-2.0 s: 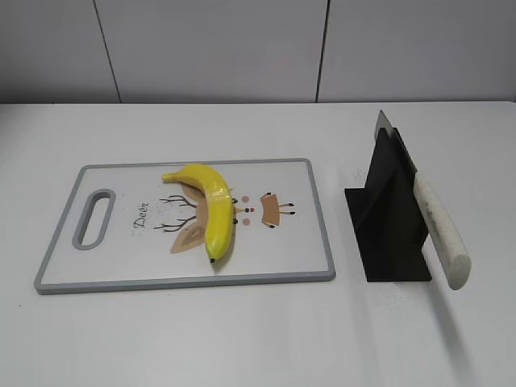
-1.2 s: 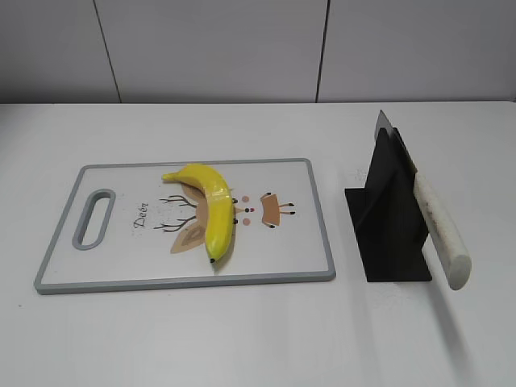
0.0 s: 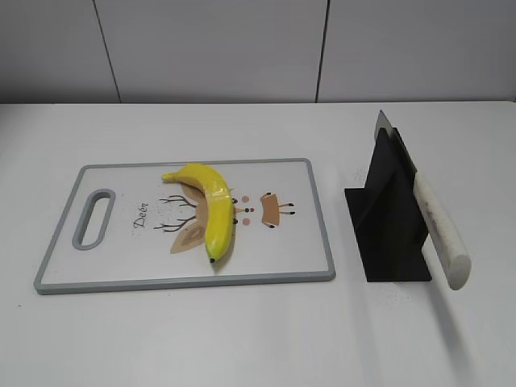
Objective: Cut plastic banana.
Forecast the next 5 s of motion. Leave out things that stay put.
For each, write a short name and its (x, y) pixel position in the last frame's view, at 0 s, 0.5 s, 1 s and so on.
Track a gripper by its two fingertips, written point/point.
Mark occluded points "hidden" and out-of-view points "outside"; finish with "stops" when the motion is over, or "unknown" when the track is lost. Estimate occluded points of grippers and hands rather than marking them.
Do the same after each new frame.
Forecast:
white-handled knife: (418, 190) (418, 190) (418, 190) (418, 190) (418, 190) (418, 190) (419, 191) (423, 188) (434, 129) (413, 45) (330, 74)
robot's right gripper: outside outside (455, 203)/(504, 201) (422, 227)/(470, 224) (412, 237)/(458, 233) (420, 242)/(452, 240) (415, 243)/(446, 240) (429, 250)/(446, 249) (443, 154)/(461, 154) (450, 49)/(466, 45) (388, 75)/(394, 64)

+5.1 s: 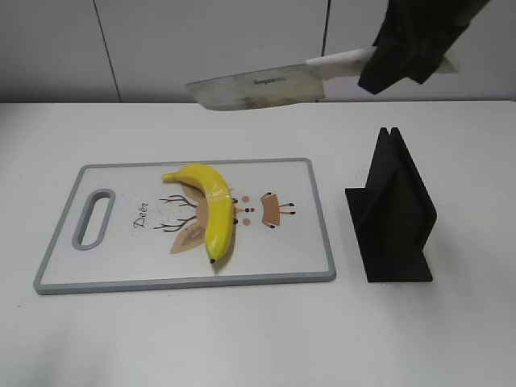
white-handled knife: (310, 81) (248, 130) (228, 138) (230, 136) (234, 138) (241, 150) (245, 170) (248, 162) (250, 121) (256, 114) (323, 98)
robot's left gripper: outside (74, 71)/(86, 123) (151, 115)/(150, 160) (157, 128)/(158, 158) (159, 143)/(159, 145) (187, 166)/(187, 167) (195, 197)/(195, 197) (186, 156)/(186, 156) (180, 126)/(180, 127) (164, 67)/(178, 116) outside/(36, 33)
robot's right gripper: (364, 86)/(367, 74) (312, 127)/(311, 115) (291, 136)/(290, 125) (294, 135)/(292, 124) (292, 133)/(290, 122) (314, 166)/(313, 156) (311, 204)/(310, 194) (311, 155)/(310, 144) (322, 125)/(320, 113) (322, 127)/(322, 117) (362, 102)/(369, 95)

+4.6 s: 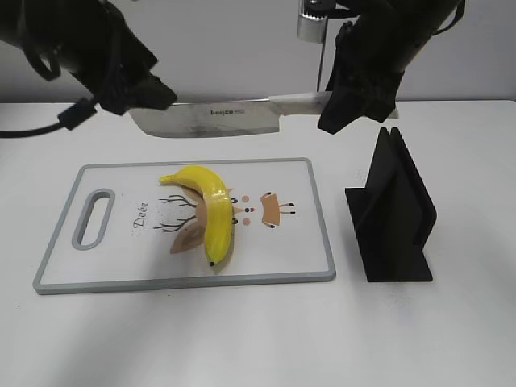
white-handled knife: (256, 114) (332, 96) (408, 78) (454, 107) (446, 123) (437, 137) (428, 152) (421, 169) (415, 182) stops
robot's left gripper: (153, 54)/(171, 102) outside/(16, 35) outside outside outside stops
robot's right gripper: (323, 128)/(323, 118) (369, 97)/(377, 90) (413, 68)/(428, 67) (455, 140)/(473, 141) (448, 154)/(465, 155) (433, 171)/(450, 172) (425, 194)/(441, 195) (418, 219)/(452, 221) (423, 205)/(486, 203) outside outside

